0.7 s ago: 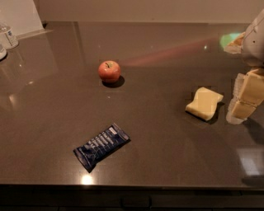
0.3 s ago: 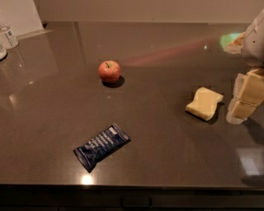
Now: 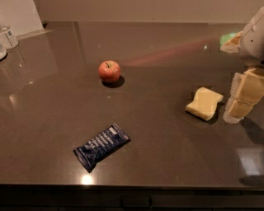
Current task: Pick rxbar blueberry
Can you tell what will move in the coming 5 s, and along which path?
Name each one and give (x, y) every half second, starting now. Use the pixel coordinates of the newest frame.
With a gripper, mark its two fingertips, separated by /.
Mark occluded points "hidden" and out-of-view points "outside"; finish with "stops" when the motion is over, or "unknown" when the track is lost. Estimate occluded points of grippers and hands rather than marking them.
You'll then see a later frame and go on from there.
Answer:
dark blue snack bar: (102, 147) (102, 147) (102, 147) (102, 147) (102, 147) (102, 147) (102, 147) (102, 147) (102, 148) (104, 135) (106, 120)
robot gripper: (221, 49)/(229, 121) (188, 54)/(200, 122) (157, 64)/(174, 128) (131, 77)/(154, 137) (111, 92)/(140, 150) (99, 104)/(131, 162) (93, 113)/(123, 166) (92, 122)/(115, 163) (97, 134)/(107, 153) (98, 124)/(107, 142) (101, 110)/(110, 127)

